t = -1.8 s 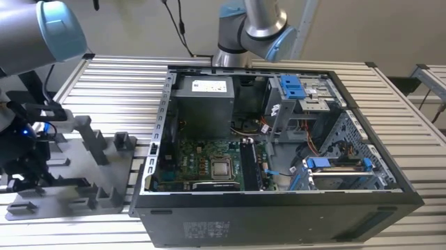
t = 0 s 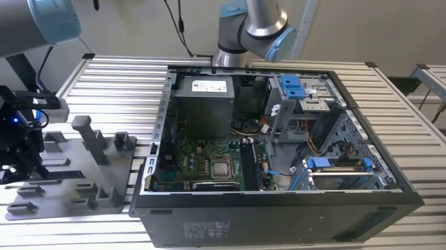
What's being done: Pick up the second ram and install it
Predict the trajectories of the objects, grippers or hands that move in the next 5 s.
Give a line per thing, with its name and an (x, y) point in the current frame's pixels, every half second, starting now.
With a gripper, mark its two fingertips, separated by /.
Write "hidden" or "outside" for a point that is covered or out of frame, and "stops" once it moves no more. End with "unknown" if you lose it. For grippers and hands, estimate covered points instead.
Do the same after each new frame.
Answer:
RAM stick: (44, 176) (42, 175) (40, 173) (39, 172) (37, 170) (35, 168) (33, 165) (30, 162) (27, 158) (23, 154) (19, 150)
gripper: (40, 176)/(39, 178) (38, 174)/(37, 176) (37, 172)/(36, 174) (36, 171)/(35, 173) (35, 170)/(34, 172) (34, 169)/(33, 171) (31, 166)/(30, 168) (27, 161)/(25, 163) (22, 157)/(21, 159) (18, 153)/(17, 155) (15, 149)/(13, 151)

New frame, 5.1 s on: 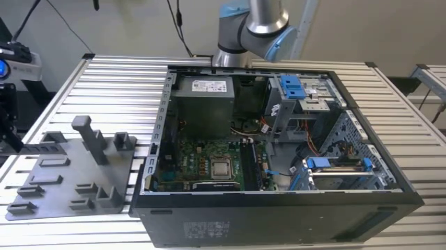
RAM stick: (18, 149) (14, 145) (10, 141) (6, 136) (4, 131) (1, 125) (0, 121) (0, 121) (3, 121) (6, 121) (11, 121)
gripper: (14, 148)/(12, 150) (10, 144)/(8, 146) (5, 139)/(4, 142) (0, 134)/outside outside outside outside outside outside outside (2, 118)/outside

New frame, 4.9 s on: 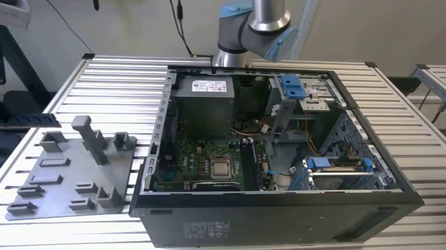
RAM stick: (10, 121) (14, 121) (18, 121) (20, 121) (22, 120) (25, 120) (27, 120) (28, 120) (30, 120) (33, 120) (37, 120)
gripper: (1, 118)/outside (5, 118)/(3, 120) (9, 118)/(8, 120) (12, 118)/(10, 120) (14, 118)/(13, 120) (17, 118)/(15, 120) (19, 118)/(17, 120) (21, 118)/(19, 120) (23, 118)/(22, 120) (26, 118)/(25, 120) (30, 118)/(28, 120)

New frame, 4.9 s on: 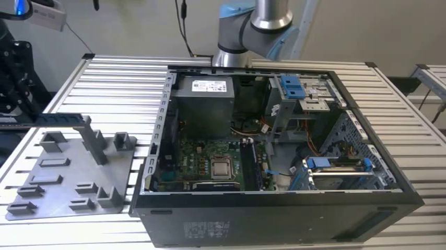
RAM stick: (36, 120) (39, 120) (42, 120) (44, 120) (48, 120) (57, 120) (67, 120) (74, 120) (79, 120) (83, 120) (88, 120)
gripper: (29, 118)/(28, 120) (32, 118)/(31, 120) (35, 118)/(33, 120) (37, 118)/(36, 120) (41, 118)/(39, 120) (50, 118)/(49, 120) (63, 118)/(61, 120) (69, 118)/(68, 120) (74, 118)/(73, 120) (78, 118)/(77, 120) (83, 118)/(82, 120)

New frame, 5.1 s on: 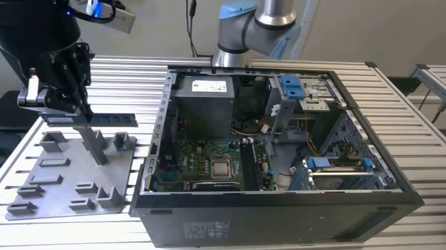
RAM stick: (89, 120) (96, 120) (108, 120) (118, 120) (126, 120) (135, 120) (143, 120) (156, 120) (169, 120) (182, 120) (195, 120)
gripper: (84, 118)/(83, 120) (93, 118)/(93, 120) (104, 118)/(103, 120) (113, 118)/(112, 120) (122, 118)/(121, 120) (130, 118)/(130, 120) (139, 118)/(139, 120) (151, 118)/(150, 120) (165, 118)/(165, 120) (179, 118)/(179, 120) (192, 118)/(192, 120)

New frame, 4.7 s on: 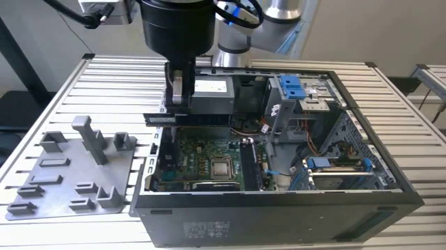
RAM stick: (187, 120) (200, 120) (212, 120) (225, 119) (236, 119) (247, 119) (258, 119) (270, 119) (276, 119) (282, 119) (281, 117)
gripper: (184, 118)/(184, 120) (197, 118)/(197, 120) (210, 118)/(210, 120) (222, 118)/(222, 120) (233, 118)/(233, 120) (244, 118)/(244, 120) (255, 118)/(255, 120) (266, 118)/(266, 120) (275, 118)/(276, 120) stops

